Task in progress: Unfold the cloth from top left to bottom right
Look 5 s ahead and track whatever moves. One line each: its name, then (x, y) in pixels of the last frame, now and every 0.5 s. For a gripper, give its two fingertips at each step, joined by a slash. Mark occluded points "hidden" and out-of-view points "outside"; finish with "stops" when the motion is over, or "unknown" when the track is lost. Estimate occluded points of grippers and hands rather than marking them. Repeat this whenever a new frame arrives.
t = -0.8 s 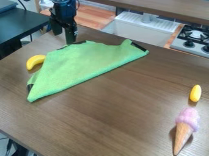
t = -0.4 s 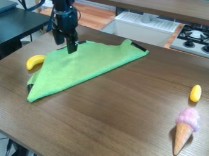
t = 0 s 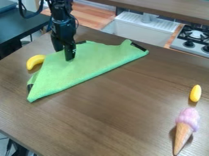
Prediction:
green cloth with black taped corners: (78, 64) (78, 64) (78, 64) (78, 64) (78, 64) (78, 64) (78, 64) (78, 65) (78, 66) (78, 67) (80, 69)
black robot gripper: (59, 50)/(70, 60) (57, 48)/(68, 56) (56, 45)/(67, 53) (58, 43)/(69, 51) (59, 45)/(68, 51) (61, 49)/(65, 52) (60, 50)/(66, 53) (60, 50)/(67, 54) (61, 52)/(63, 54) (61, 52)/(63, 53) (87, 59)/(90, 60)

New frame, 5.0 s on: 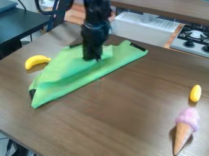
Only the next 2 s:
green cloth with black taped corners: (80, 69) (80, 70) (85, 74) (88, 77) (89, 80)
black robot gripper: (87, 59)/(90, 60) (101, 69)/(104, 71) (107, 77)/(110, 78) (110, 85)/(113, 87) (113, 93)/(117, 94)

